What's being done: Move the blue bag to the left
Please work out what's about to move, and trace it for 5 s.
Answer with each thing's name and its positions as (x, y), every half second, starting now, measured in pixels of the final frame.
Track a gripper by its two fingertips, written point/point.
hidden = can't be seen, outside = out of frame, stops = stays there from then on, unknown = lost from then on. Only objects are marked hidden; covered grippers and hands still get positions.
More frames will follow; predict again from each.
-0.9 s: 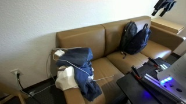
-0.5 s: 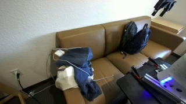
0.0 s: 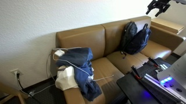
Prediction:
dark blue backpack: (139, 41) (139, 41) (139, 41) (139, 41) (139, 41) (139, 41) (139, 41) (139, 41) (139, 39) stops
gripper: (155, 16)/(147, 14) (157, 16)/(149, 13) (156, 22)/(147, 20) (151, 27)/(145, 24) (152, 24)/(146, 22) (149, 26)/(145, 24) (146, 26)/(144, 26) (144, 26)/(144, 25) (143, 21)/(143, 21) (145, 19)/(144, 18) (145, 17)/(144, 16)

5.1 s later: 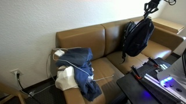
dark blue backpack: (139, 38) (139, 39) (145, 38) (132, 52) (112, 53) (107, 50) (106, 53) (104, 52) stops
gripper: (145, 17)/(144, 16) (149, 17)/(148, 16) (153, 18)/(152, 17) (136, 35)/(135, 35) (115, 34)/(114, 33) (109, 30)/(108, 30) (108, 36)/(107, 35) (97, 35)/(96, 34) (94, 33)/(93, 32) (94, 33)/(93, 32) (98, 34)/(93, 32)

